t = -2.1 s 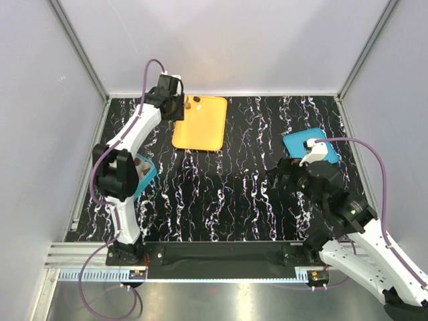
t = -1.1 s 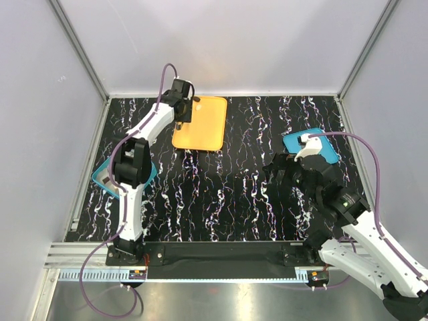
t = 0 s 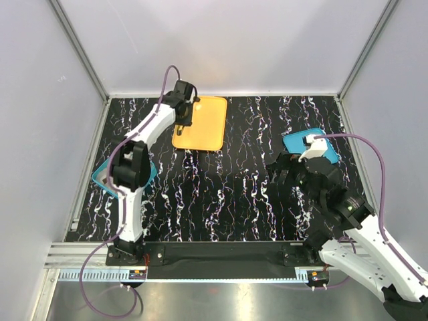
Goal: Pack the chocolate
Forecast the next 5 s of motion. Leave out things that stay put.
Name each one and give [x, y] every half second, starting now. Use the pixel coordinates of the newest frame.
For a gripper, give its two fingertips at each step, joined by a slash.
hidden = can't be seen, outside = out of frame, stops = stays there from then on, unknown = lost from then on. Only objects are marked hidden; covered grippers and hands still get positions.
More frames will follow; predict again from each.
thin metal tongs: [183, 120] [157, 123] [118, 151] [118, 154] [120, 156] [121, 156] [131, 149] [167, 156] [195, 163] [212, 172] [228, 180]
robot's left gripper: [180, 123]/[186, 124] [154, 131]/[160, 131] [117, 162]/[124, 160] [117, 167]/[124, 164] [120, 169]/[127, 166] [120, 170]/[128, 167] [120, 156]/[129, 152] [168, 160]/[177, 159] [188, 167]/[197, 168] [209, 177]/[218, 180] [223, 183]/[233, 185]
robot's right gripper: [268, 166]/[291, 166] [272, 169]/[294, 169] [271, 173]/[293, 172] [271, 173]/[293, 173] [271, 174]/[293, 173] [271, 174]/[293, 173] [271, 175]/[293, 175] [274, 174]/[297, 175] [278, 177]/[300, 183] [282, 175]/[305, 183] [288, 175]/[311, 182]

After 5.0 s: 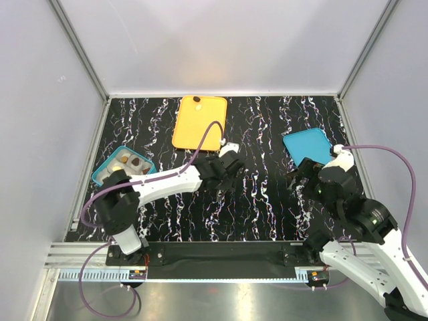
thin metal tongs: [227, 179] [236, 186] [244, 188] [248, 189] stops
robot's left gripper: [222, 183]/[232, 185] [227, 190]/[241, 193] [234, 192]/[250, 194] [238, 190]/[256, 191] [234, 182]/[253, 183] [187, 174]/[209, 178] [169, 187]/[190, 192] [166, 184]/[189, 190] [161, 182]/[183, 190] [161, 183]/[182, 190] [162, 180]/[184, 186]
robot's right gripper: [288, 175]/[311, 182] [290, 176]/[313, 184] [290, 178]/[312, 186] [290, 180]/[313, 187] [288, 179]/[310, 187] [274, 167]/[284, 171] [286, 156]/[296, 161] [287, 141]/[294, 142] [287, 152]/[292, 152] [289, 154]/[292, 154] [285, 142]/[285, 142]

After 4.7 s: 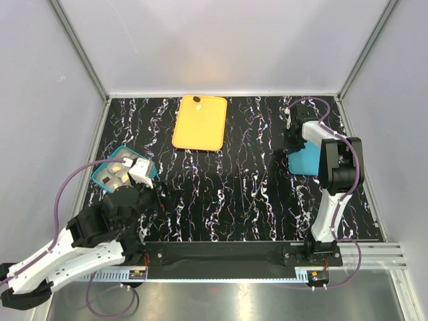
blue square lid: [310, 155] [298, 140] [266, 125] [248, 134] [245, 134] [244, 132] [244, 130] [247, 136] [248, 146] [245, 153] [242, 161]
robot's left gripper: [162, 183]/[184, 190] [159, 177]/[182, 183] [178, 159]/[199, 166] [211, 137]/[218, 145] [227, 130]/[225, 139] [239, 121]/[235, 130] [236, 125]/[233, 125] [229, 133]/[227, 132] [223, 138]/[223, 138] [169, 118]/[185, 113] [110, 178]/[124, 159]
robot's right gripper: [289, 153]/[289, 153] [278, 131]/[278, 131] [254, 121]/[254, 121] [248, 133]/[248, 133] [252, 135]/[252, 135] [254, 132]/[254, 132] [254, 127]/[254, 127] [257, 132]/[258, 132] [254, 145]/[256, 145] [247, 147]/[248, 148] [247, 157]/[248, 157]

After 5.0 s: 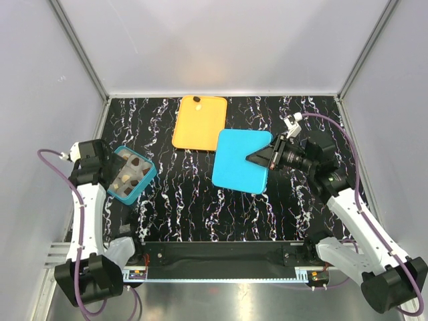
blue square lid: [241, 161] [243, 165] [246, 169] [246, 170] [247, 170] [250, 173] [250, 174] [245, 163] [231, 149] [173, 136] [142, 140]
blue chocolate box with compartments: [124, 175] [124, 175] [124, 175] [124, 175] [124, 175] [125, 174] [127, 172] [136, 172] [145, 172] stops
light brown chocolate: [124, 159] [124, 159] [124, 159] [124, 159] [124, 159] [124, 159] hidden hidden hidden [140, 158] hidden
robot's left gripper: [109, 181]/[121, 164] [113, 197]/[118, 188] [122, 200]/[126, 190] [133, 197]/[136, 190] [124, 197]/[129, 186] [123, 199]/[128, 189] [126, 197]/[129, 191] [142, 196]/[146, 190] [134, 182]/[146, 161] [106, 152]/[126, 135] [88, 152]/[107, 134]
robot's right gripper: [247, 158]/[248, 158] [249, 162]/[250, 162] [251, 166]/[252, 166] [251, 166]/[252, 167] [252, 166]/[252, 166] [254, 170]/[255, 170] [254, 171]/[255, 171] [254, 171]/[255, 171] [241, 146]/[242, 146] [168, 131]/[169, 132] [146, 136]/[147, 136]

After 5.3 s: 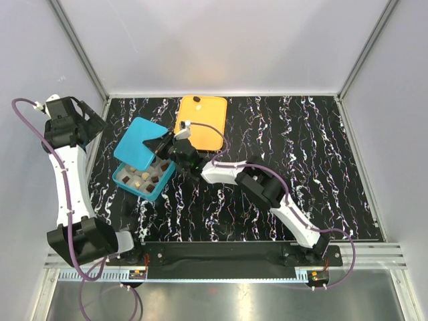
blue square lid: [140, 144] [139, 152] [139, 159] [139, 161] [138, 164] [138, 168] [140, 169] stops
robot's left gripper: [82, 143]/[101, 126] [95, 148]/[113, 134] [104, 159]/[119, 145] [105, 164]/[119, 151] [102, 167]/[118, 154] [103, 165]/[119, 154] [105, 165]/[121, 154] [105, 165]/[121, 155] [103, 164]/[119, 154] [104, 159]/[120, 149] [108, 156]/[124, 147]
robot's right gripper: [145, 141]/[146, 142] [142, 150]/[143, 151] [145, 157]/[146, 158] [145, 159]/[146, 160] [146, 162]/[148, 164] [146, 165]/[148, 167] [147, 166]/[151, 169] [150, 168]/[155, 171] [151, 169]/[157, 172] [156, 170]/[162, 174] [163, 171]/[170, 174]

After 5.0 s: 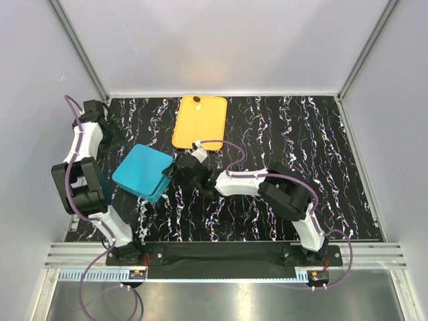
robot's left gripper: [108, 156]/[124, 147] [112, 150]/[113, 149] [117, 153]/[117, 153] [126, 152]/[126, 152] [128, 156]/[128, 156] [124, 157]/[125, 156] [120, 153]/[122, 152] [124, 159]/[126, 159] [121, 158]/[124, 156] [127, 158]/[130, 156] [128, 169]/[129, 167]
robot's right gripper: [165, 171]/[171, 175] [173, 174]/[178, 176] [174, 176]/[175, 177] [173, 181]/[174, 181] [172, 180]/[173, 181] [173, 181]/[173, 181] [167, 170]/[167, 170] [164, 173]/[164, 173] [165, 172]/[165, 172] [159, 180]/[159, 180] [155, 186]/[155, 186]

